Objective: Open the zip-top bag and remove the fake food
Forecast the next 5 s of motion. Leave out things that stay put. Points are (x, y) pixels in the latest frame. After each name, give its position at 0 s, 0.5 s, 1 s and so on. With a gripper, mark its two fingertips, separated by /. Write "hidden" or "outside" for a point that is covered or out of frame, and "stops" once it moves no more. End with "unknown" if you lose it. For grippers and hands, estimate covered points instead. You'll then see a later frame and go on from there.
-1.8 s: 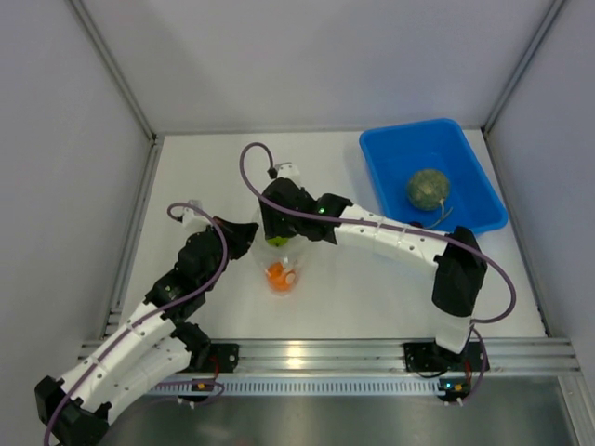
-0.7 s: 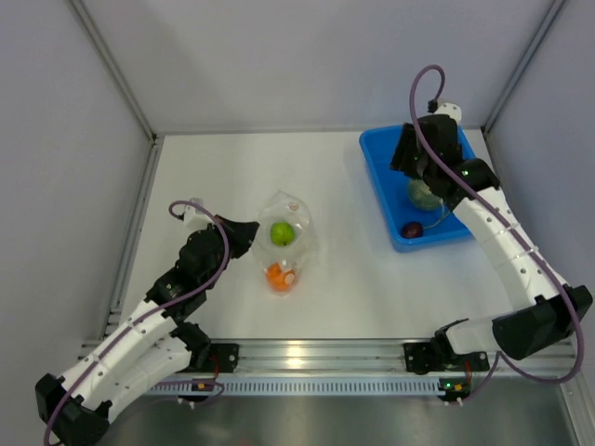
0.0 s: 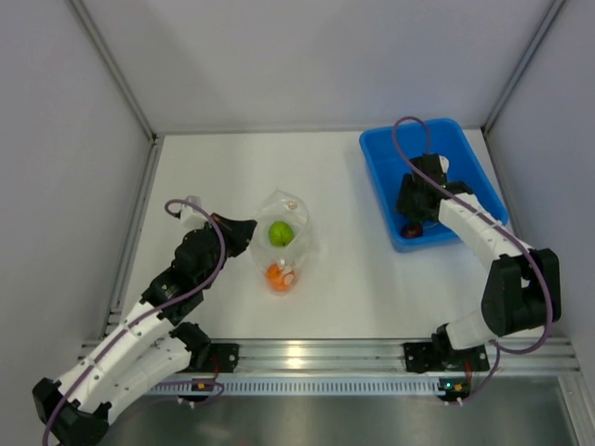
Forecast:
clear zip-top bag: (282, 242) (281, 242) (281, 242) (281, 242) (281, 242) (278, 245) (273, 247) (268, 246) (264, 243) (259, 237) (260, 237)
orange fake fruit: (281, 277) (280, 277) (280, 277) (280, 277) (280, 277) (278, 278) (272, 281) (269, 280) (267, 276) (268, 265) (269, 266)
green fake apple: (281, 233) (279, 234) (279, 234) (280, 234) (280, 235) (274, 236) (267, 236) hidden hidden hidden hidden
robot's left gripper: (253, 222)/(253, 222) (252, 222)/(252, 222) (252, 222)/(252, 222) (254, 221)/(254, 221) (255, 221)/(255, 221) (256, 221)/(256, 221) (252, 222)/(252, 222) (248, 225)/(248, 225) (247, 226)/(247, 226) (246, 230)/(246, 230) (243, 233)/(243, 233)
robot's right gripper: (402, 211)/(423, 216) (398, 207)/(423, 213) (345, 195)/(358, 194) (274, 215)/(285, 212) (268, 225)/(277, 223) (267, 227)/(276, 227) (264, 233)/(272, 232) (253, 238)/(267, 235) (244, 235)/(263, 230) (230, 237)/(253, 230) (231, 241)/(250, 234)

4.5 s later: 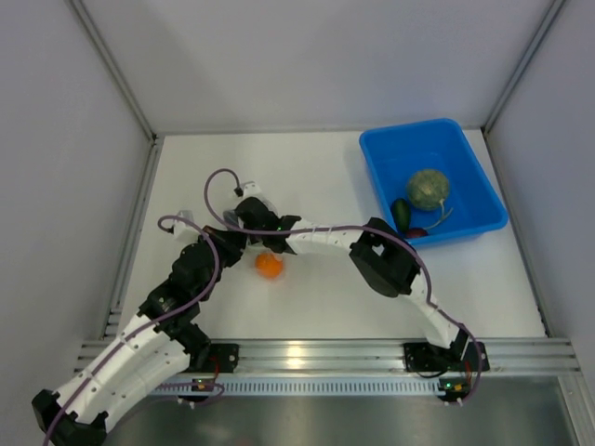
clear zip-top bag: (258, 236) (260, 237) (265, 236) (272, 228) (277, 234) (282, 243) (286, 244) stops
orange fake fruit: (269, 264) (269, 266) (271, 264) (277, 248) (285, 254) (287, 268) (286, 272) (285, 274) stops
green fake apple: hidden hidden (261, 233) hidden hidden hidden hidden (380, 151) (419, 191) (419, 210) (417, 217)
robot's left gripper: (246, 231)/(246, 231) (243, 233)/(243, 233) (242, 232)/(242, 232) (244, 230)/(244, 230) (242, 226)/(242, 226) (256, 227)/(256, 227) (260, 227)/(260, 227) (261, 229)/(261, 229) stops
robot's right gripper: (230, 238)/(252, 230) (232, 241)/(251, 234) (242, 237)/(262, 230) (255, 228)/(276, 220) (269, 243)/(290, 232) (262, 249)/(283, 235) (267, 231)/(289, 218) (339, 165)/(366, 160) (418, 190)/(442, 195) (407, 207)/(432, 212) (403, 199)/(434, 204)

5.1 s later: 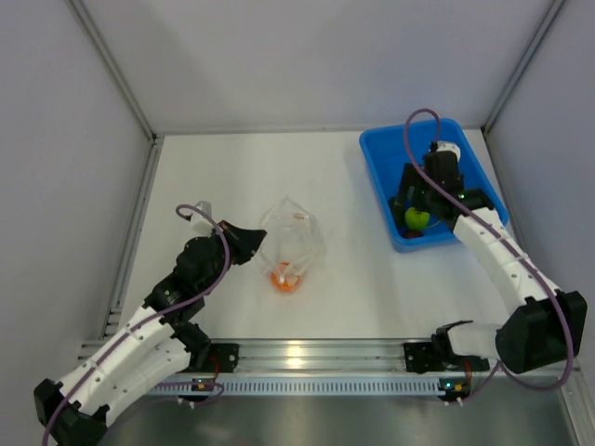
clear zip-top bag: (291, 244) (294, 242) (295, 239) (304, 242) (309, 250) (307, 254) (307, 255) (307, 258) (294, 263) (298, 263) (299, 268)
orange fake fruit: (286, 277) (286, 276) (284, 268) (295, 268) (299, 276) (296, 281) (294, 282) (287, 281) (268, 278) (279, 267) (286, 270)
robot's left gripper: (263, 232)/(263, 232) (270, 224)/(270, 224) (273, 218)/(273, 218) (292, 214)/(292, 214) (297, 231)/(297, 231) (292, 233)/(292, 233) (289, 235)/(289, 235) (299, 229)/(299, 229) (301, 230)/(301, 230) (313, 230)/(313, 230) (315, 246)/(315, 246)
robot's right gripper: (400, 197)/(433, 203) (348, 194)/(375, 190) (296, 208)/(308, 205) (302, 240)/(311, 237) (294, 255)/(303, 253) (292, 268)/(302, 266) (293, 269)/(306, 266) (297, 264)/(310, 261) (285, 279)/(299, 275) (293, 275)/(308, 273) (294, 274)/(313, 272)

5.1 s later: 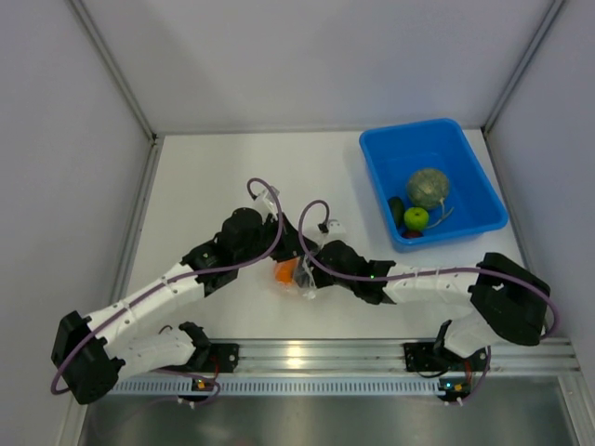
clear zip-top bag: (299, 269) (294, 268) (291, 265) (290, 267) (285, 271) (286, 269) (285, 255) (288, 260) (295, 265) (303, 267) (306, 267)
orange fake fruit: (287, 270) (270, 271) (273, 273) (276, 277) (283, 273) (286, 269) (279, 263) (272, 278) (277, 279) (289, 275) (311, 269)
robot's left gripper: (316, 245)/(316, 245) (314, 246)/(314, 246) (293, 240)/(293, 240) (288, 247)/(288, 247) (280, 247)/(280, 247) (285, 250)/(285, 250) (285, 250)/(285, 250) (285, 250)/(285, 250) (295, 244)/(295, 244) (328, 238)/(328, 238) (324, 251)/(324, 251)
robot's right gripper: (292, 274)/(311, 272) (276, 269)/(296, 268) (285, 263)/(304, 267) (277, 269)/(298, 272) (269, 277)/(290, 280) (273, 269)/(297, 271) (268, 248)/(294, 251) (270, 257)/(294, 259) (273, 274)/(294, 272) (291, 274)/(314, 274) (301, 269)/(326, 271)

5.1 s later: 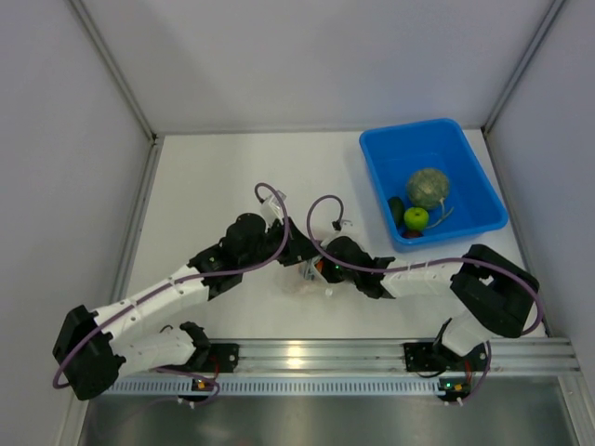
clear zip-top bag: (307, 267) (314, 260) (314, 256) (306, 261) (303, 272) (310, 274) (308, 272) (303, 271) (300, 270) (300, 269) (301, 264)
orange fake fruit: (314, 269) (316, 257) (298, 265) (283, 277) (282, 281) (297, 274) (298, 266) (295, 263) (297, 260) (298, 257) (300, 254)
robot's left gripper: (323, 250)/(323, 250) (324, 249)/(324, 249) (321, 249)/(321, 249) (320, 254)/(320, 254) (323, 252)/(323, 252) (336, 248)/(336, 248) (331, 254)/(331, 254) (327, 258)/(327, 258) stops
robot's right gripper: (300, 268)/(326, 270) (300, 253)/(325, 255) (291, 239)/(316, 243) (289, 258)/(312, 259) (290, 272)/(311, 274) (301, 271)/(325, 275) (299, 266)/(323, 269) (289, 258)/(311, 264) (288, 259)/(306, 264) (291, 259)/(308, 262) (288, 251)/(309, 257)

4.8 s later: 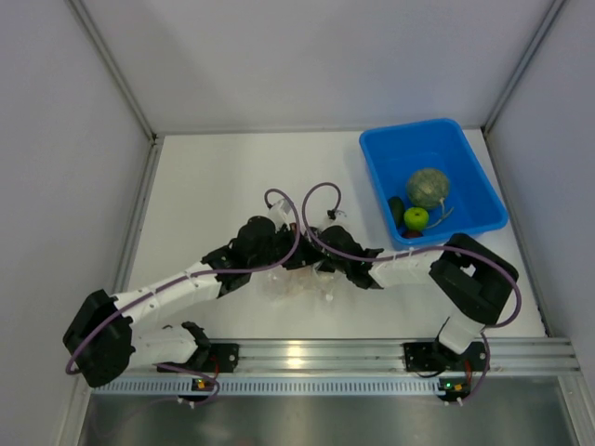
clear zip-top bag: (300, 267) (302, 258) (304, 254) (308, 246) (310, 247) (311, 252) (317, 261) (317, 263) (313, 264) (308, 273) (299, 289)
orange fake fruit: (299, 256) (300, 250) (305, 244) (305, 242) (296, 254) (289, 258) (300, 263) (304, 264) (300, 265) (292, 277) (285, 294)
robot's left gripper: (325, 257)/(325, 257) (323, 256)/(323, 256) (323, 255)/(323, 255) (323, 256)/(323, 256) (324, 257)/(324, 257) (338, 249)/(338, 249) (351, 244)/(351, 244) (351, 243)/(351, 243) (339, 252)/(339, 252) (335, 246)/(335, 246) (330, 248)/(330, 248)
robot's right gripper: (290, 254)/(309, 259) (284, 246)/(305, 254) (285, 238)/(304, 251) (291, 228)/(309, 245) (291, 228)/(309, 244) (297, 240)/(316, 254) (304, 250)/(319, 266) (317, 252)/(331, 270) (312, 250)/(328, 265) (295, 260)/(306, 270) (279, 274)/(294, 279)

